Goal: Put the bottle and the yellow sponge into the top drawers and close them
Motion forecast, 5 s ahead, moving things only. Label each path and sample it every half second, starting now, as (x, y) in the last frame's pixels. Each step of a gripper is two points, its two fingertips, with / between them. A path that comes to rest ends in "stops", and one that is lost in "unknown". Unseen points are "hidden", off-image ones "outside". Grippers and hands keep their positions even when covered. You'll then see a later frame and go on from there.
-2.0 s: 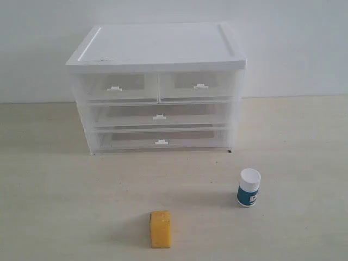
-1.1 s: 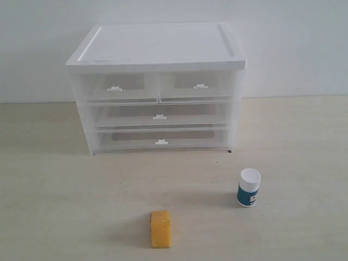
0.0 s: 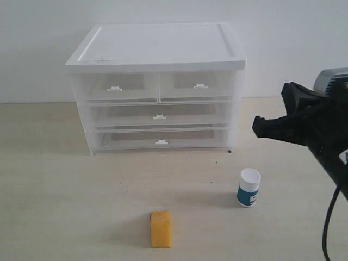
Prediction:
robot's right gripper: (288, 88)/(288, 88) (231, 101)/(231, 101) (202, 102)/(202, 102) (192, 96)/(224, 93) (194, 86)/(226, 84) (193, 95)/(224, 93) (190, 93)/(222, 92) (179, 94)/(210, 92) (183, 92)/(216, 91) (188, 88)/(222, 85) (194, 81)/(227, 79)

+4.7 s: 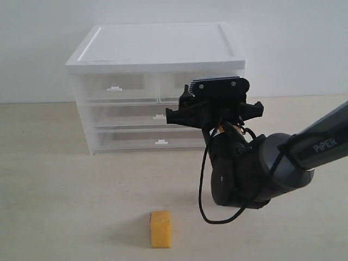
small clear plastic drawer: (198, 84) (198, 84) (198, 84) (198, 84) (198, 84) (198, 84) (198, 84) (198, 84) (198, 84) (198, 86) (201, 95)
robot's right gripper: (189, 88)/(223, 85) (196, 84)/(220, 81) (201, 86)/(201, 86) (219, 90)/(219, 90) (185, 94)/(221, 90) (183, 88)/(217, 83) (191, 88)/(224, 85) (189, 88)/(222, 83) (193, 85)/(223, 82) (195, 87)/(209, 85) (196, 103)/(211, 100)

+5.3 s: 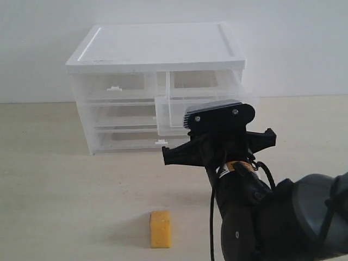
small clear plastic drawer: (204, 104) (210, 111) stops
robot's right gripper: (197, 118)/(214, 115) (187, 143)/(228, 136) (185, 171)/(222, 161) (170, 195)/(176, 189) outside (315, 242)/(315, 242) (307, 154)/(307, 154) (304, 162)/(304, 161) (250, 198)/(287, 181) (232, 187)/(264, 174) (238, 188)/(253, 182)

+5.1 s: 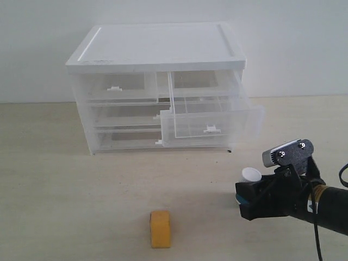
white bottle with teal label: (248, 187) (245, 179) (234, 99) hidden hidden hidden (296, 70) (237, 63) (229, 56) (222, 70) (209, 86)
robot's right gripper: (238, 188)/(253, 182) (234, 181)/(249, 174) (223, 111)/(238, 104) (228, 29)/(245, 17) outside outside (274, 62)/(294, 58) (221, 56)/(239, 65) (218, 41)/(233, 57) (219, 61)/(233, 76) (198, 70)/(219, 90)

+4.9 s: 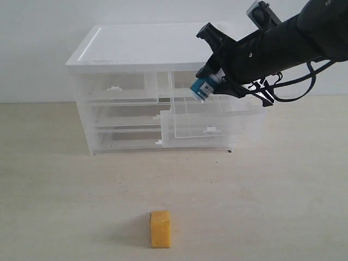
white bottle with teal label: (210, 83) (206, 96) (202, 109) (202, 111) (202, 110) (202, 110) (206, 116) (208, 121) (208, 121) (200, 112) (198, 111)
small clear plastic drawer: (210, 111) (210, 111) (210, 112) (210, 112) (210, 113) (210, 113) (210, 112) (210, 112) (210, 112) (203, 103) (201, 102)
robot's right gripper: (201, 74)/(215, 89) (191, 55)/(225, 77) (219, 76)/(219, 76) (204, 94)/(205, 94) (208, 88)/(208, 88) (203, 92)/(203, 92) (219, 92)/(219, 92) (229, 72)/(229, 72) (218, 134)/(218, 134) (199, 111)/(199, 111) (211, 126)/(211, 126)

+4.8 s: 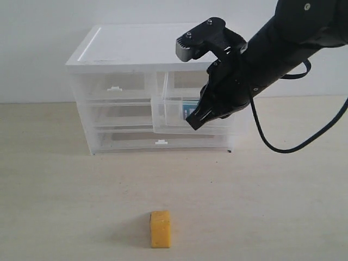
white bottle with teal label: (198, 110) (198, 111) (204, 94) (203, 93) (202, 89) (202, 82) stops
small clear plastic drawer: (201, 102) (202, 103) (202, 93) (202, 93) (201, 91) (198, 85) stops
robot's right gripper: (201, 115)/(201, 115) (218, 121)/(218, 121) (211, 84)/(211, 84) (210, 97)/(210, 97) (202, 94)/(202, 94) (195, 76)/(195, 76) (211, 80)/(211, 80) (312, 110)/(312, 110) outside outside outside

